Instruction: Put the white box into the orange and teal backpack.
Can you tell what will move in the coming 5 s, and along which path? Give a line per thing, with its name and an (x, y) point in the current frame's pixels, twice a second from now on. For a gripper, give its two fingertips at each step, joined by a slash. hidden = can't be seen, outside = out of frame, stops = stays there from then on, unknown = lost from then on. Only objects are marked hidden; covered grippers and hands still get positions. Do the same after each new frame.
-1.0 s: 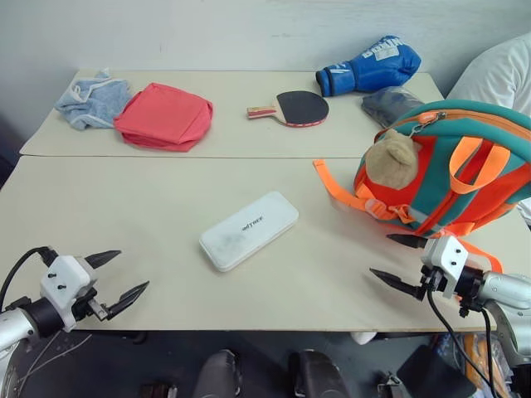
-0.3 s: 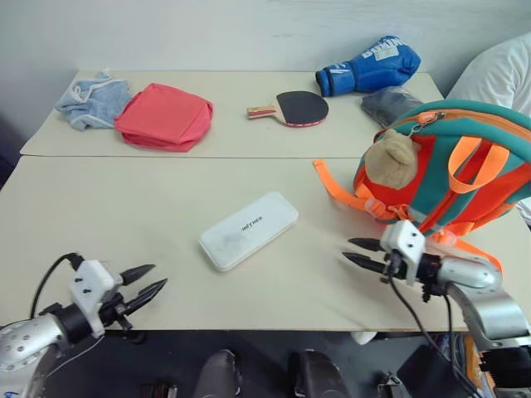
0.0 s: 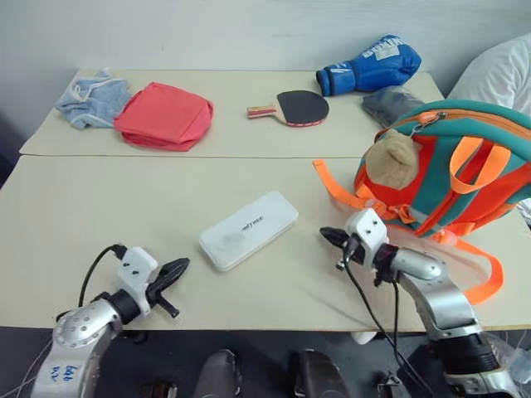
white box: (249, 231) (249, 231) (252, 236) (258, 250) (256, 254) (256, 254) (259, 249) (260, 234) (261, 239) (217, 226) (177, 189)
orange and teal backpack: (450, 167) (450, 167) (450, 168) (452, 170) (452, 169) (457, 171) (459, 172) (459, 172) (448, 167) (445, 166) (363, 184)
beige plush zipper charm: (392, 160) (392, 160) (393, 160) (396, 161) (395, 161) (401, 162) (403, 163) (403, 163) (391, 159) (376, 148) (270, 160)
left gripper: (187, 259)/(189, 261) (197, 248)/(199, 251) (199, 241)/(202, 245) (202, 243)/(206, 247) (198, 251)/(207, 253) (221, 247)/(226, 239) (239, 249)/(246, 245) (237, 245)/(244, 240) (237, 251)/(244, 250) (202, 238)/(207, 235) (169, 203)/(173, 197)
right gripper: (321, 229)/(319, 231) (313, 207)/(312, 210) (300, 215)/(298, 218) (318, 246)/(316, 249) (326, 251)/(324, 254) (310, 245)/(309, 248) (312, 245)/(310, 249) (426, 267)/(401, 280) (472, 197)/(431, 221) (388, 187)/(374, 194) (274, 216)/(265, 222)

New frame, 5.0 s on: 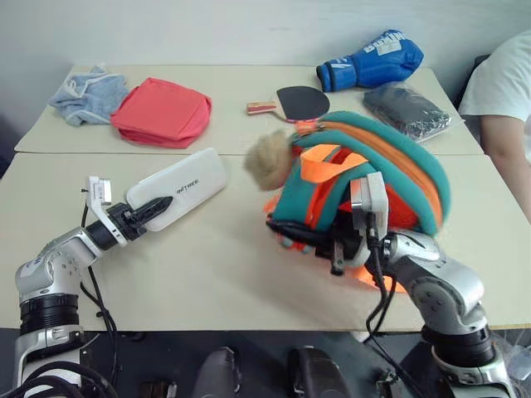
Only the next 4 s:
white box: (177, 189) (157, 172) (219, 182) (303, 177) hidden hidden hidden hidden hidden
orange and teal backpack: (363, 184) (334, 196) (348, 191) (355, 200) (347, 204) (345, 203) (344, 202) (341, 202) (335, 203)
beige plush zipper charm: (270, 160) (275, 218) (289, 216) (281, 225) (260, 227) (274, 228) (289, 230) (270, 215) (223, 180)
left gripper: (169, 203)/(173, 197) (148, 194)/(151, 188) (199, 205)/(204, 201) (288, 181)/(290, 187) (293, 170)/(286, 198) (272, 184)/(268, 227) (265, 209)/(275, 260) (250, 205)/(253, 219) (204, 172)/(208, 180)
right gripper: (274, 216)/(265, 222) (325, 237)/(319, 246) (324, 233)/(318, 240) (320, 240)/(313, 247) (317, 240)/(311, 247) stops

